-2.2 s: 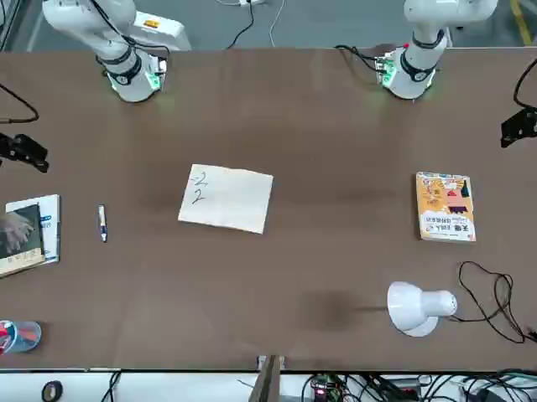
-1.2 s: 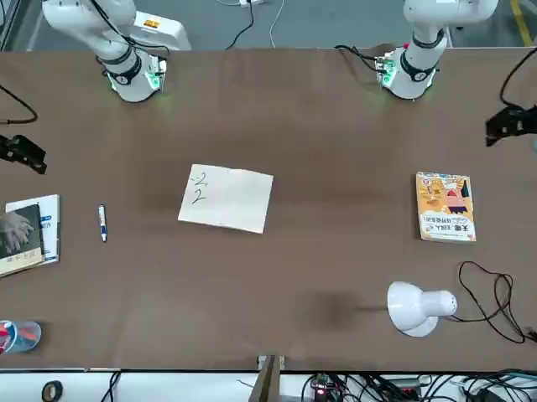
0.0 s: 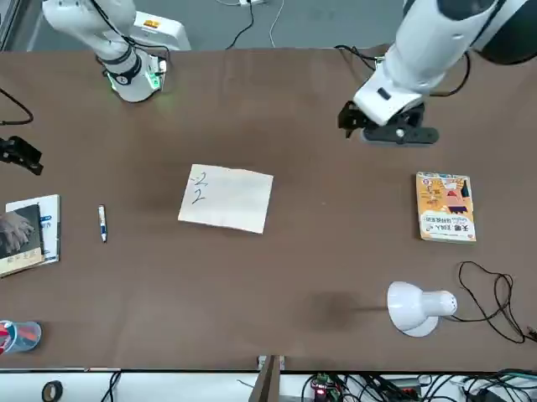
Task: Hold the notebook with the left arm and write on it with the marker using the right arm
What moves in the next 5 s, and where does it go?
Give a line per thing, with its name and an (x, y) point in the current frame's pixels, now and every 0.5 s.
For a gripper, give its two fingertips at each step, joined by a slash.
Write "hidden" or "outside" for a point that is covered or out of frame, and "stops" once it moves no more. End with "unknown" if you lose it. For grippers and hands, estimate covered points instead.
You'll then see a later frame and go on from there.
right gripper: (346, 134)/(349, 138) (315, 150)/(318, 154) (289, 165)/(294, 168) (268, 177)/(272, 180) (254, 186)/(258, 189) (245, 194)/(249, 198) (247, 201)/(251, 204) (244, 202)/(248, 205) (238, 200)/(242, 204) (240, 204)/(244, 208) (242, 209)/(246, 212)

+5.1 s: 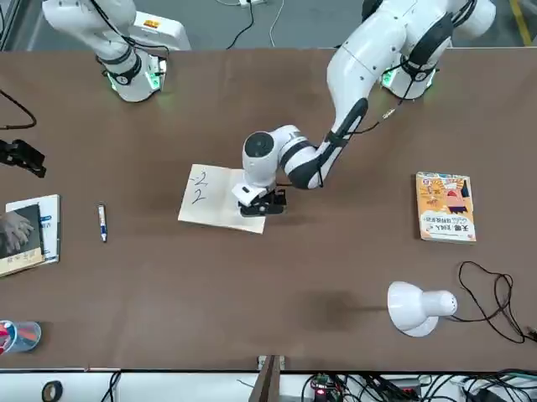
left gripper: (42, 177)/(45, 171) (42, 177)/(46, 171) (43, 177)/(46, 171) (42, 177)/(45, 172) (38, 181)/(40, 175) (44, 201)/(47, 196) (77, 212)/(79, 207) (96, 207)/(100, 203) (98, 207)/(103, 203) (98, 212)/(106, 208) (99, 216)/(111, 212)

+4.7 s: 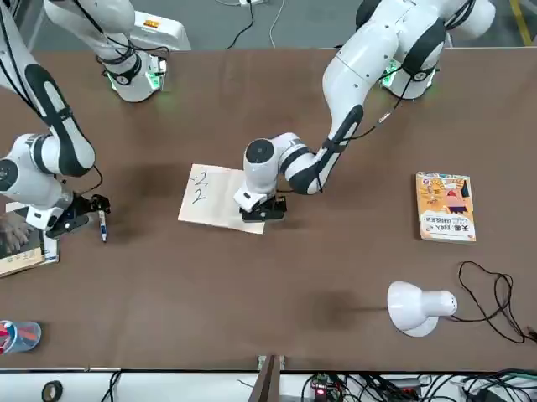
white and blue marker: (102, 223) (102, 223) (102, 223) (102, 223) (102, 223) (102, 223) (98, 224) (98, 224) (109, 220) (135, 213) (151, 206)
left gripper: (99, 215)/(110, 211) (99, 217)/(111, 212) (98, 219)/(112, 213) (99, 218)/(114, 211) (100, 217)/(115, 211) (100, 218)/(111, 213) (94, 218)/(101, 216) (94, 220)/(100, 217) (107, 217)/(112, 214) (134, 207)/(139, 204) (151, 200)/(155, 197)

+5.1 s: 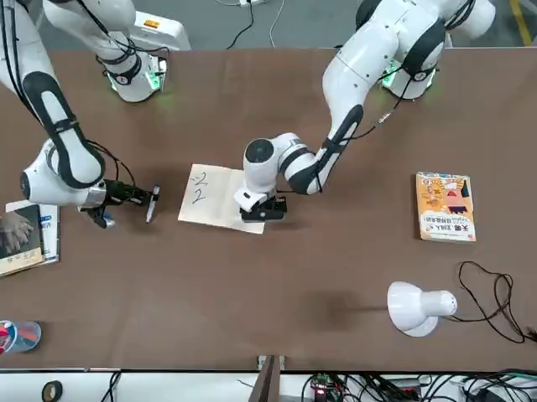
white and blue marker: (153, 204) (163, 200) (172, 196) (180, 192) (188, 184) (195, 177) (200, 172) (205, 167) (209, 162) stops
left gripper: (153, 199)/(157, 196) (163, 197)/(167, 193) (172, 193)/(176, 189) (180, 188)/(184, 185) (188, 183)/(190, 179) (194, 176)/(196, 172) (199, 171)/(201, 167) (205, 166)/(207, 162) (209, 161)/(211, 157) stops

